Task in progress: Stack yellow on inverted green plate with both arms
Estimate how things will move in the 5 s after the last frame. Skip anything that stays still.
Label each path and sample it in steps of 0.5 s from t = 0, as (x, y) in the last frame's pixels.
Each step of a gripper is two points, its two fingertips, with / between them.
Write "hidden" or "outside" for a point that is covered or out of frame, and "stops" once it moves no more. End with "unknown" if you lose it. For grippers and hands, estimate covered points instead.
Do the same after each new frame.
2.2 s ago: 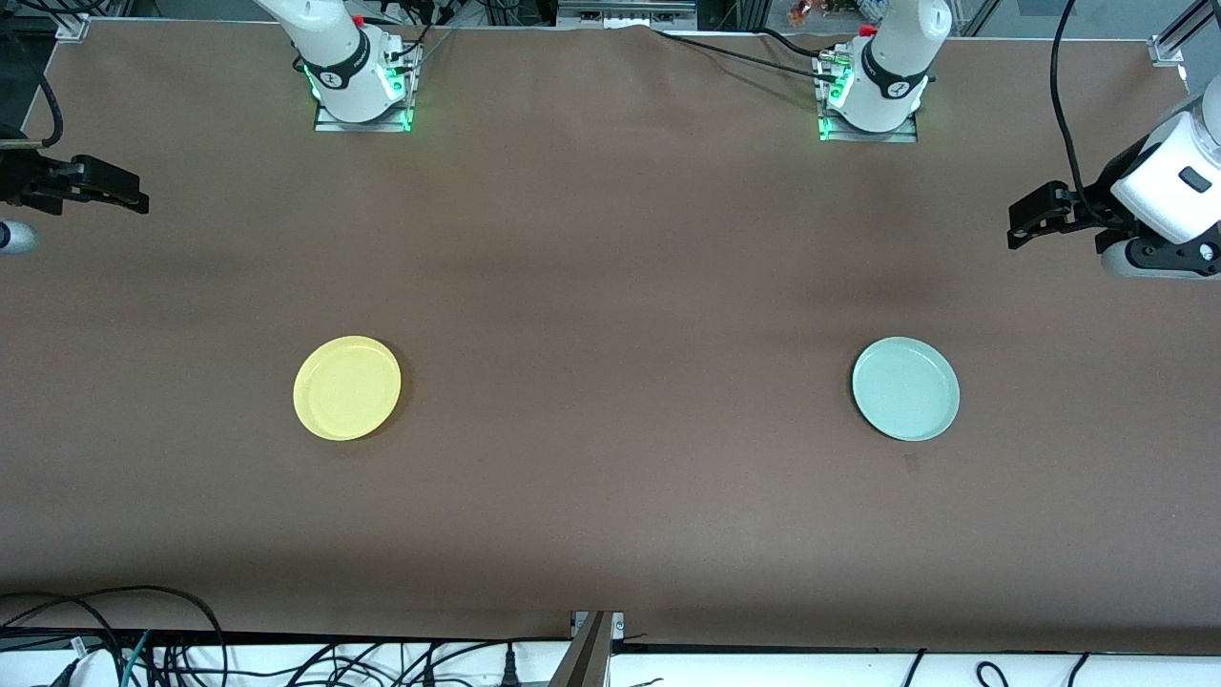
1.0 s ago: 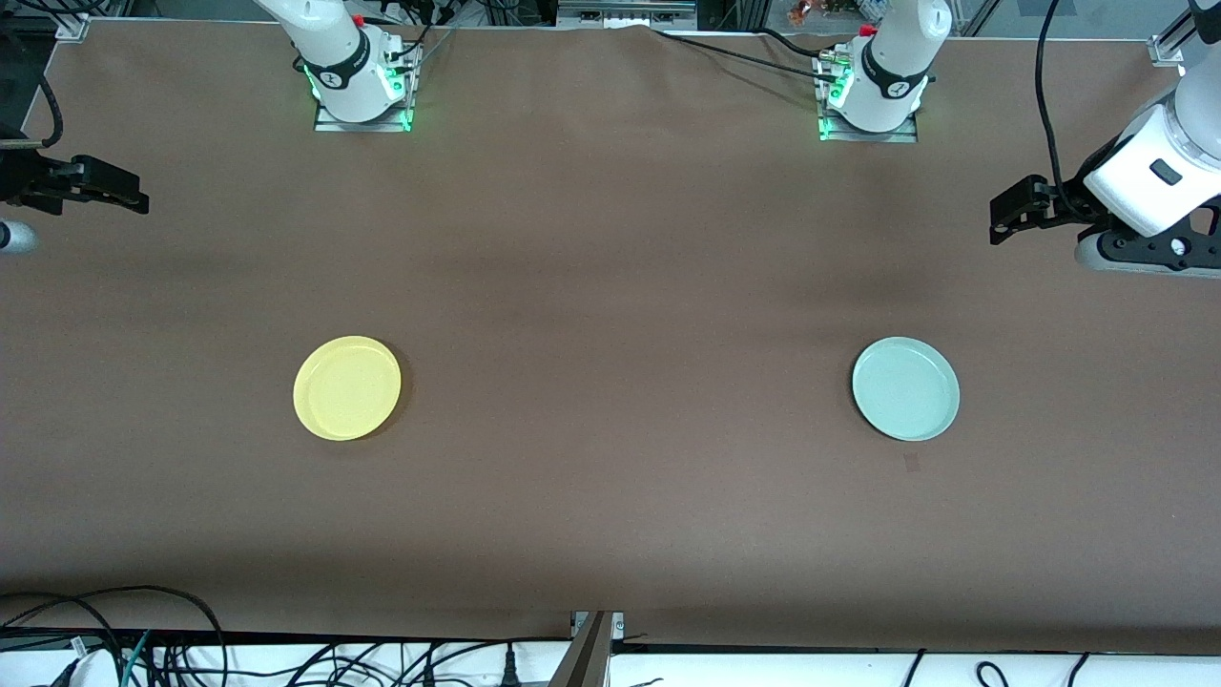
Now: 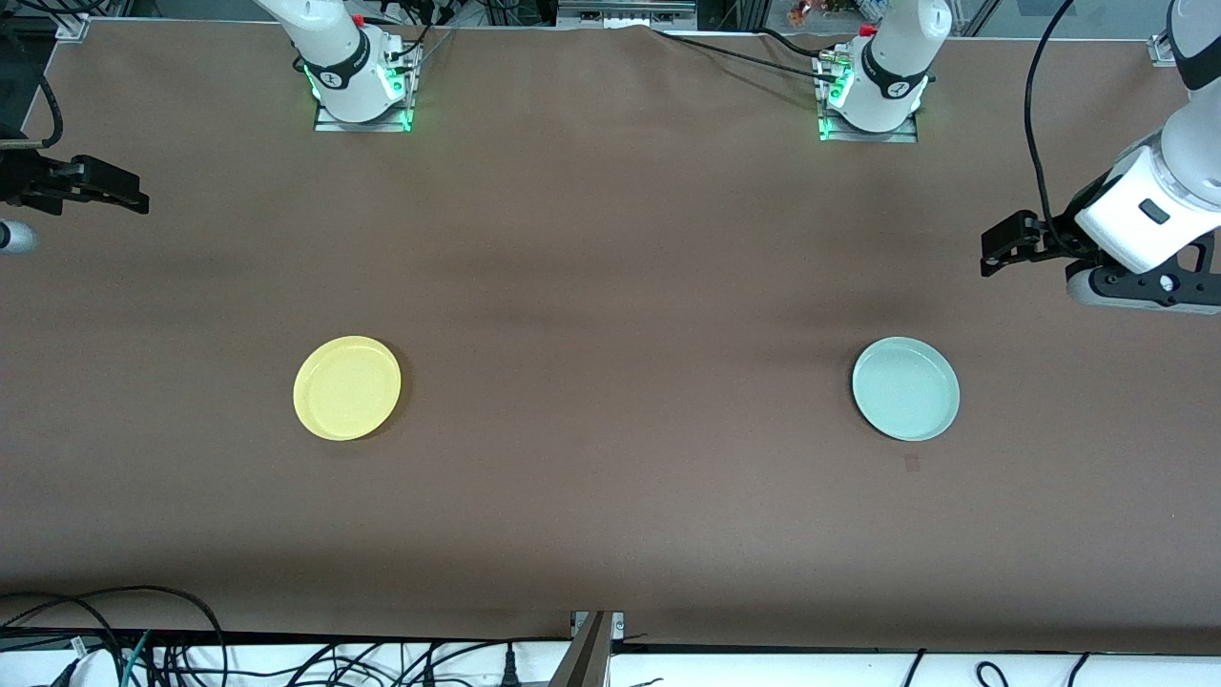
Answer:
robot's left gripper: (985, 268)/(1063, 275) (980, 277)/(1056, 285) (973, 290)/(1047, 297) (957, 300)/(1027, 305) (951, 319)/(1017, 324) (953, 345)/(1015, 347) (935, 373)/(988, 373) (927, 383)/(978, 382) stops

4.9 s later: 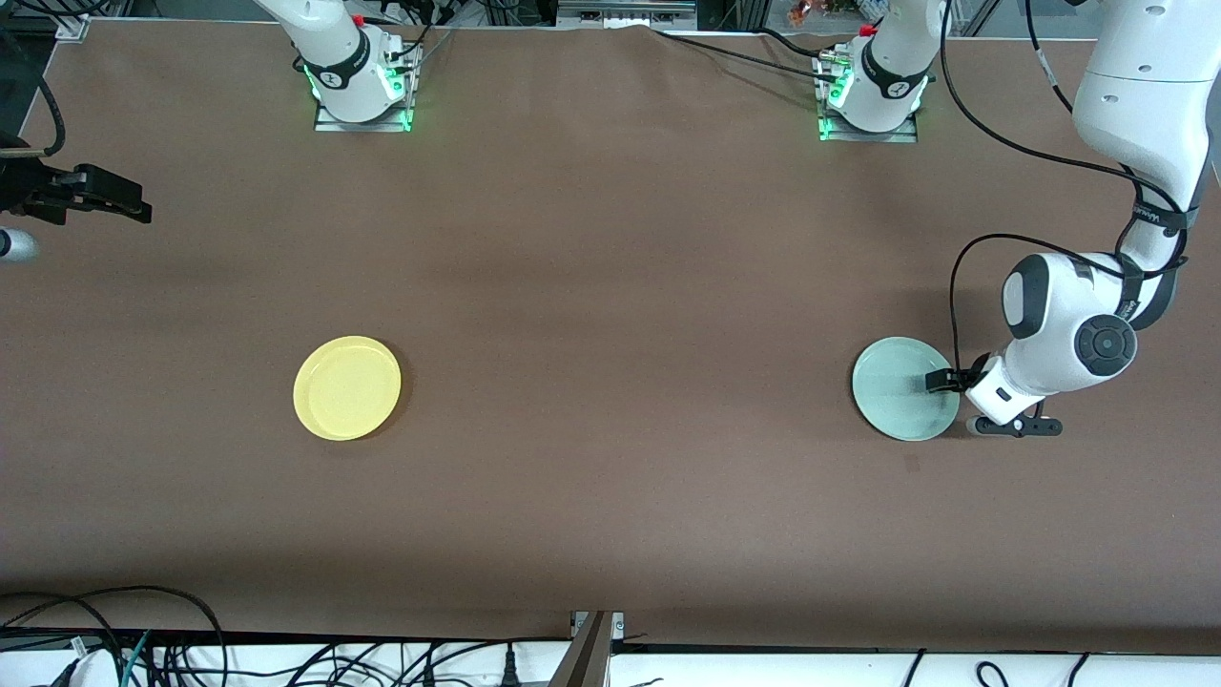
robot's left gripper: (930, 388)/(981, 389) (936, 389)/(968, 390) (940, 389)/(964, 391) (943, 389)/(963, 391) (944, 390)/(964, 392) (947, 390)/(960, 392) (947, 390)/(960, 392) (949, 391)/(960, 392) (955, 393)/(956, 393) (965, 403)/(967, 403) (987, 406)/(989, 406)
robot's right gripper: (67, 216)/(144, 215) (68, 217)/(145, 215) (68, 217)/(146, 215) (70, 217)/(147, 215) (69, 220)/(146, 218) (68, 220)/(145, 218) (69, 221)/(146, 220) (73, 236)/(148, 235) (98, 275)/(165, 278) (167, 338)/(224, 341) (223, 364)/(271, 368)

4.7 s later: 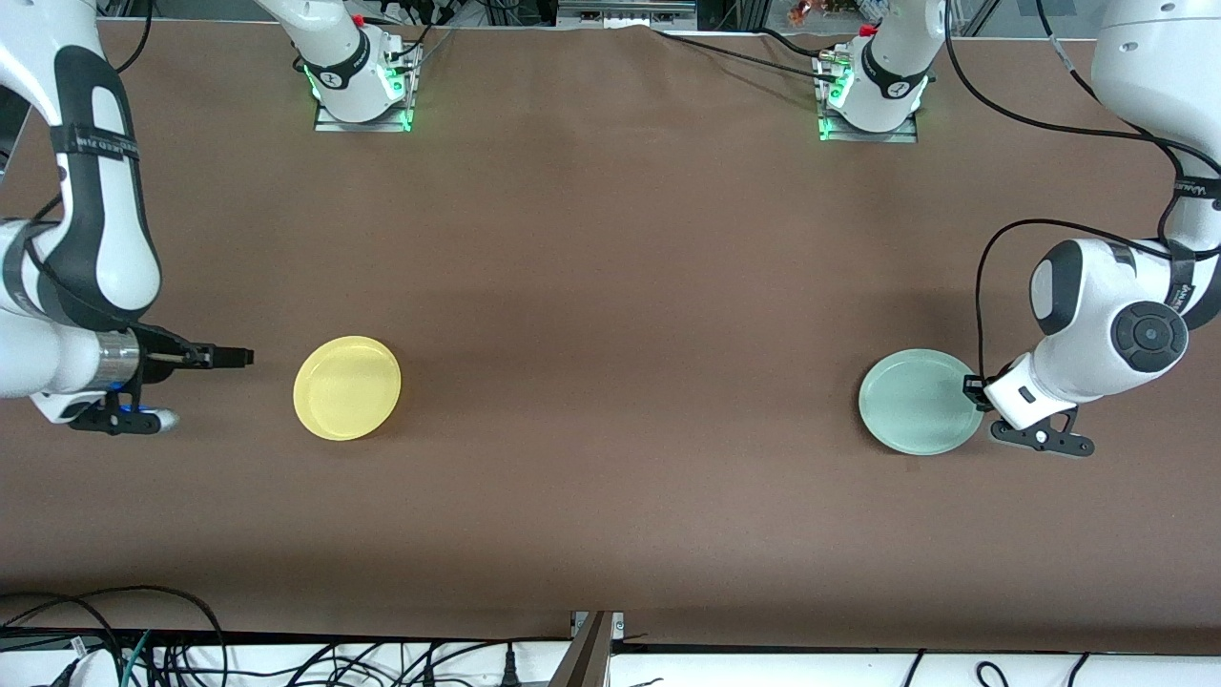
yellow plate: (347, 387) (347, 387) (347, 387) (347, 387) (347, 387) (347, 387) (347, 387) (342, 387) (338, 387) (345, 382) (467, 372)
pale green plate: (920, 401) (897, 393) (844, 375) (766, 357) (709, 361) (674, 358) (661, 354) (652, 360) (644, 366) stops
robot's left gripper: (979, 405)/(981, 405) (982, 405)/(984, 405) (896, 356)/(897, 357) (785, 342)/(786, 342) (722, 336)/(723, 336) (679, 335)/(680, 335) (651, 315)/(652, 314) (611, 308)/(627, 294) (554, 269)/(592, 251) (579, 326)/(628, 308) (688, 386)/(751, 375)
robot's right gripper: (195, 353)/(248, 356) (234, 372)/(281, 376) (257, 383)/(303, 386) (274, 384)/(317, 386) (278, 382)/(315, 382) (288, 383)/(312, 382) (297, 383)/(307, 383) (302, 383)/(303, 383) (286, 388)/(288, 388) (288, 382)/(289, 382) (401, 369)/(402, 369)

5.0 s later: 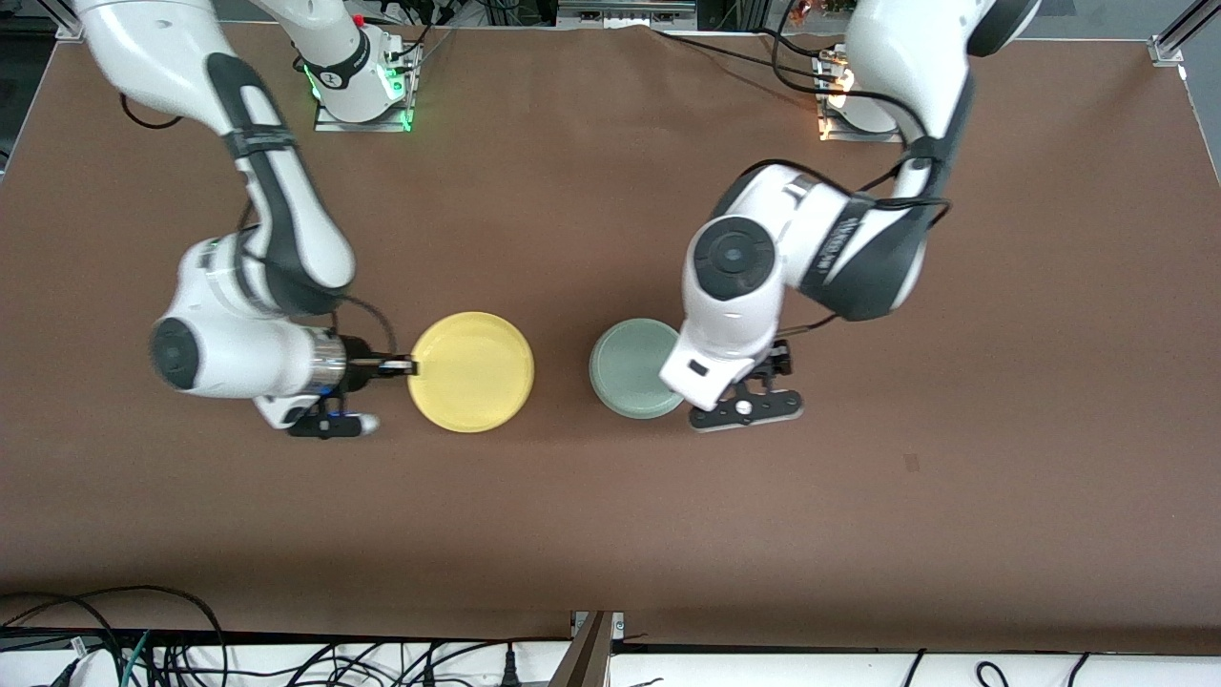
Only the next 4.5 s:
yellow plate: (471, 372) (529, 364) (587, 356) (645, 347) stops
robot's left gripper: (692, 387)/(755, 376) (853, 318)/(931, 315) (978, 253)/(1065, 249) (1037, 235)/(1120, 238) (1038, 234)/(1115, 243) (1039, 233)/(1117, 243) (1052, 236)/(1133, 246) (1068, 242)/(1151, 251) (1061, 250)/(1143, 259) (1060, 251)/(1142, 260)
robot's right gripper: (407, 369)/(408, 369) (555, 347)/(556, 347) (595, 335)/(596, 335) (579, 345)/(598, 347) (470, 365)/(523, 371) (294, 354)/(353, 355) (135, 288)/(209, 282) (53, 210)/(139, 206) (60, 194)/(142, 192) (67, 197)/(147, 194)

